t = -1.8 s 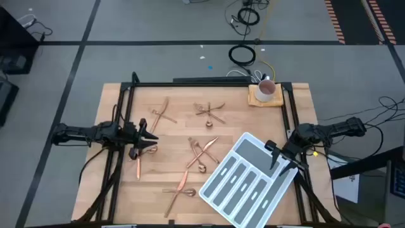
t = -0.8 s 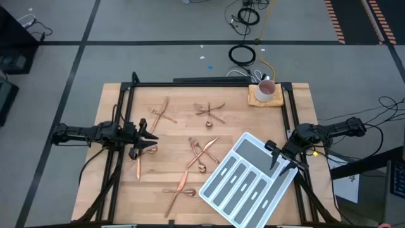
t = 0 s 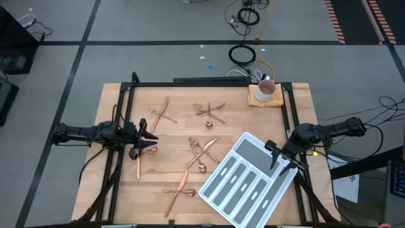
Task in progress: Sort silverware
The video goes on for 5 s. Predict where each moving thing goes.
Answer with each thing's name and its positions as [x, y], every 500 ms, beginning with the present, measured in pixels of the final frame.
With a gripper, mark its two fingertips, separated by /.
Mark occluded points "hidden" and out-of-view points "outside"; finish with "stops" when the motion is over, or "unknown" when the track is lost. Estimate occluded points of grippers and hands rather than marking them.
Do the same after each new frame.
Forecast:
robot's left gripper: [159, 139]/[158, 144] [159, 139]/[158, 144] [159, 139]/[158, 144] [159, 139]/[158, 144] [159, 139]/[158, 144] [151, 131]/[150, 135] [126, 119]/[124, 125] [117, 104]/[115, 108] [129, 86]/[129, 89] [148, 96]/[150, 98] [156, 110]/[158, 112]
robot's right gripper: [279, 176]/[271, 170] [279, 176]/[271, 170] [279, 176]/[271, 170] [280, 176]/[271, 170] [263, 141]/[259, 134] [268, 112]/[267, 109] [269, 108]/[269, 105] [276, 102]/[276, 98] [269, 86]/[275, 79] [242, 99]/[247, 92] [242, 120]/[244, 115]

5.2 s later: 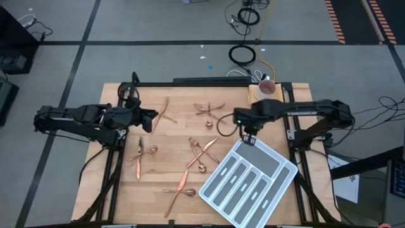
robot's left gripper: [157, 111]/[160, 113] [156, 108]/[158, 110] [155, 105]/[158, 107] [155, 105]/[158, 107] [155, 105]/[158, 107] [153, 106]/[156, 108] [149, 105]/[153, 106] [148, 108]/[151, 109] stops
robot's right gripper: [248, 131]/[248, 130] [250, 141]/[250, 141] [248, 137]/[248, 137] [249, 133]/[249, 133] [235, 124]/[235, 123] [209, 111]/[212, 104] [211, 114]/[214, 108] [206, 112]/[209, 107] [207, 114]/[210, 109] [210, 114]/[210, 113] [209, 111]/[209, 111]

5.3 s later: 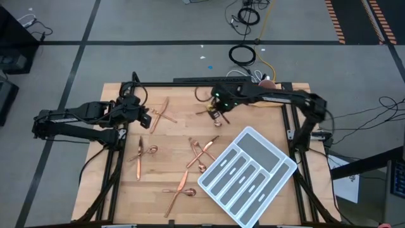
copper fork: [218, 111] [240, 134] [221, 160] [223, 146] [224, 134] [220, 131] [213, 131] [209, 132] [208, 134] [208, 137] [209, 149]
robot's left gripper: [146, 106]/[149, 108] [146, 100]/[149, 103] [150, 101]/[154, 104] [176, 117]/[178, 119] [201, 126]/[202, 128] [205, 120]/[205, 122] [203, 122]/[203, 125] [203, 120]/[204, 123] [203, 117]/[204, 117] [203, 122]/[203, 122] [199, 143]/[198, 143]
robot's right gripper: [218, 110]/[218, 110] [241, 141]/[241, 141] [221, 164]/[221, 164] [226, 150]/[226, 150] [225, 141]/[225, 141] [219, 138]/[219, 138] [215, 138]/[215, 138] [209, 138]/[209, 138] [209, 139]/[209, 139] [216, 137]/[217, 137] [230, 138]/[235, 135]

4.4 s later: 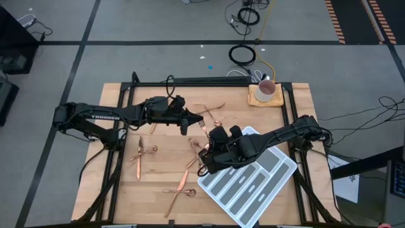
copper fork: [208, 134] [209, 146] [209, 158] [211, 168] [216, 168] stops
robot's left gripper: [203, 118]/[203, 118] [195, 143]/[195, 143] [212, 149]/[212, 149] [223, 152]/[223, 152] [228, 154]/[228, 154] [230, 153]/[229, 155] [233, 149]/[230, 153] [231, 139]/[229, 145] [201, 119]/[200, 125] [198, 134]/[195, 140] [202, 141]/[199, 147]
robot's right gripper: [211, 138]/[211, 138] [229, 140]/[234, 136] [233, 136]/[237, 133] [237, 133]/[242, 129] [237, 132]/[241, 128] [237, 131]/[241, 127] [236, 132]/[242, 126] stops

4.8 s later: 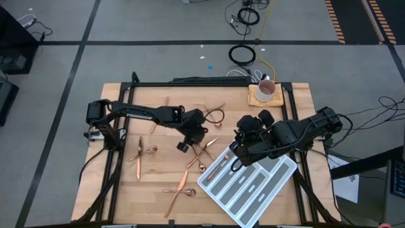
robot's left gripper: [203, 138]/[199, 144] [203, 142]/[199, 148] [208, 133]/[208, 139] [208, 133]/[209, 139] [208, 137]/[210, 143] [210, 138]/[211, 145] [211, 139]/[212, 145] [208, 140]/[210, 146] [208, 142]/[208, 142] [211, 139]/[211, 139] [199, 134]/[200, 137]

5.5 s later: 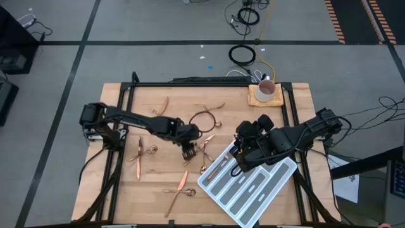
robot's left gripper: [191, 141]/[194, 147] [195, 146]/[198, 153] [197, 147]/[200, 154] [197, 149]/[200, 155] [198, 152]/[198, 152] [193, 146]/[193, 146] [194, 142]/[194, 142] [196, 138]/[196, 138] [200, 145]/[202, 150] stops

